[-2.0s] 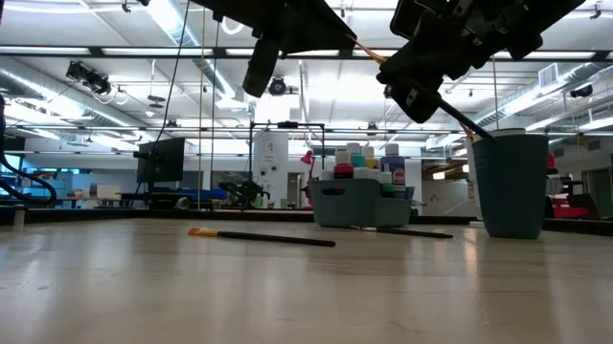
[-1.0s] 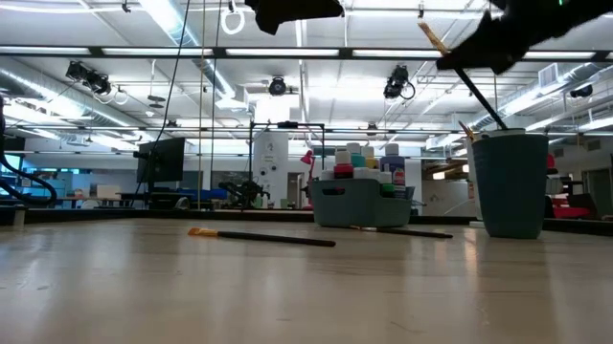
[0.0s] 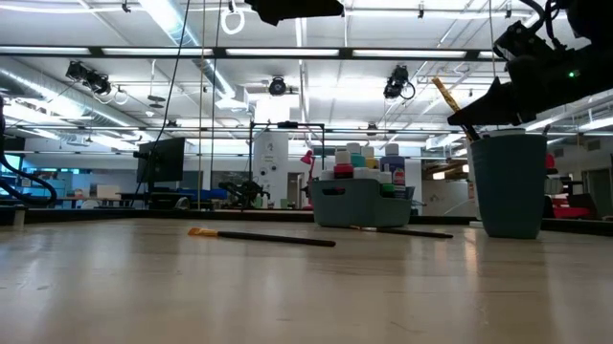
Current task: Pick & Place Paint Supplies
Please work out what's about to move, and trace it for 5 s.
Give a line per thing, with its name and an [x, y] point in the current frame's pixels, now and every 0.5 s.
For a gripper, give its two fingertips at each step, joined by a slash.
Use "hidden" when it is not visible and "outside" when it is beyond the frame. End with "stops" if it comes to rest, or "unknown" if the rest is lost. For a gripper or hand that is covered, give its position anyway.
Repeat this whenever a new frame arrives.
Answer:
wide paintbrush with orange bristles: [476, 138] [495, 159] [500, 164] stops
black paintbrush with gold ferrule: [262, 237] [262, 237] [262, 237] [262, 237] [262, 237] [262, 237] [268, 230] [313, 180] [359, 131] [393, 91] [405, 71]
robot's left gripper: [338, 6]/[341, 8] [332, 22]/[336, 24] outside [252, 64]/[249, 61] [203, 160]/[199, 157] [211, 198]/[207, 196] [204, 240]/[197, 239] [196, 244]/[194, 245] [257, 165]/[256, 165] [319, 78]/[318, 79] [345, 28]/[345, 29]
robot's right gripper: [448, 120]/[449, 121] [439, 87]/[441, 90] [443, 5]/[438, 18] outside [373, 12]/[371, 26] [366, 9]/[363, 25] [366, 12]/[363, 28] [367, 15]/[363, 31] [362, 24]/[359, 40] [362, 38]/[356, 66] [375, 19]/[365, 52]

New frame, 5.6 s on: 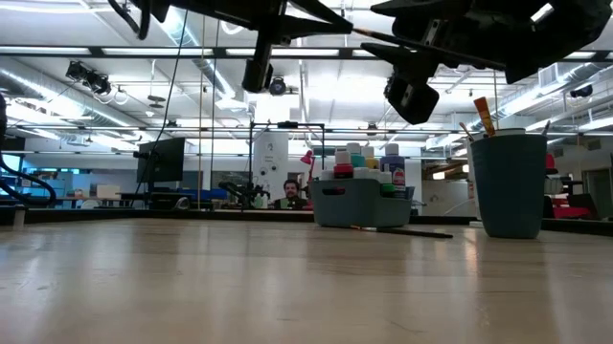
black paintbrush with gold ferrule: [420, 47] [418, 65] [417, 79] [420, 72] [424, 54] [445, 53] [469, 76] [475, 108] [481, 140] [491, 170] [491, 172]
robot's left gripper: [351, 27]/[351, 28] [356, 42]/[355, 43] [362, 29]/[360, 35] [363, 14]/[360, 29] outside outside outside outside outside outside [328, 9]/[330, 7]
robot's right gripper: [373, 13]/[364, 46] [366, 33]/[361, 47] [364, 46]/[364, 48] [366, 44]/[365, 46] [375, 0]/[373, 2] [414, 12]/[414, 13] [435, 52]/[435, 53] [437, 84]/[437, 85] [446, 118]/[447, 119] [445, 117]/[447, 122] [442, 91]/[444, 97]

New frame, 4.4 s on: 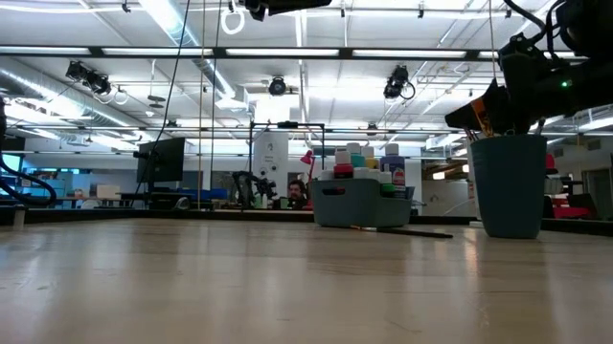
robot's left gripper: outside [329, 5]/[331, 2] [330, 20]/[331, 18] [356, 96]/[356, 95] [390, 185]/[393, 184] [400, 196]/[403, 196] [407, 203]/[409, 204] [422, 167]/[420, 171] [414, 178]/[412, 183] [410, 222]/[404, 231] [397, 230]/[388, 233]
robot's right gripper: [446, 119]/[447, 122] [442, 92]/[444, 99] [433, 49]/[434, 57] [427, 43]/[428, 55] [426, 42]/[427, 53] [426, 43]/[427, 54] [426, 41]/[427, 53] [426, 47]/[426, 59] [428, 36]/[426, 50] [431, 28]/[426, 44] [431, 27]/[426, 42]

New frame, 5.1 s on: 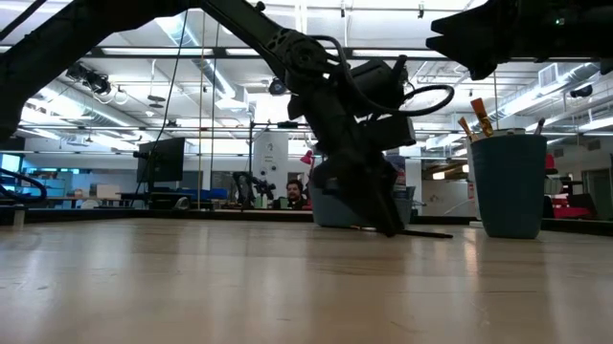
robot's left gripper: [402, 228]/[393, 231] [383, 158]/[378, 151] [347, 59]/[341, 48] [309, 57]/[305, 49] [280, 48]/[278, 40] [277, 52]/[276, 44] stops
robot's right gripper: [431, 27]/[426, 42] [436, 15]/[426, 33] [415, 37]/[407, 53] [420, 123]/[411, 137] [392, 177]/[394, 182] [389, 196]/[393, 198] [390, 199]/[395, 200] [427, 218]/[426, 214] [418, 199]/[414, 196] [473, 117]/[462, 118] [531, 126]/[516, 126]

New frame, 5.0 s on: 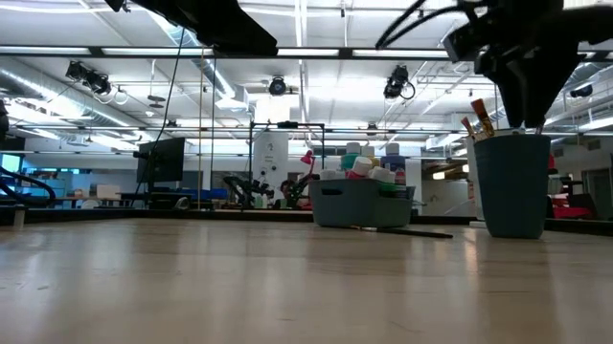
wide paintbrush with orange bristles: [501, 165] [499, 165] [509, 156] [477, 118] [373, 110] [342, 130] [330, 152] [325, 162] stops
black paintbrush with gold ferrule: [494, 172] [494, 172] [499, 163] [468, 127] [364, 123] [333, 140] [321, 159] [316, 166] stops
teal cup: [513, 185] [513, 185] [518, 179] [482, 145] [377, 138] [344, 156] [330, 176] [324, 184] stops
robot's left gripper: [277, 53]/[276, 44] [277, 53]/[276, 44] [277, 52]/[276, 44] [275, 37]/[274, 26] outside outside outside outside [249, 0]/outside stops
robot's right gripper: [531, 126]/[516, 126] [515, 150]/[503, 147] [516, 149]/[515, 149] [501, 96]/[501, 97] [401, 92]/[401, 92] [350, 140]/[349, 140] [347, 146]/[347, 147] [346, 144]/[338, 145] [349, 95]/[342, 96] [404, 68]/[400, 75] [425, 151]/[424, 153]

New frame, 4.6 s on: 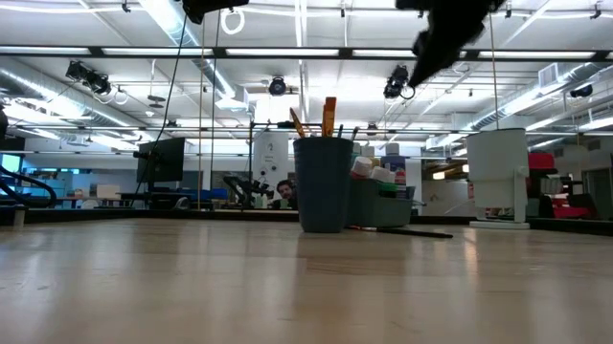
robot's right gripper: [414, 79]/[410, 86] [420, 160]/[419, 163] [423, 204]/[424, 205] [415, 233]/[416, 231] [416, 234]/[417, 231] [411, 222]/[413, 221] [415, 226]/[417, 225] [421, 231]/[423, 230] [423, 231]/[425, 230] [433, 238]/[434, 238] [463, 246]/[463, 246]

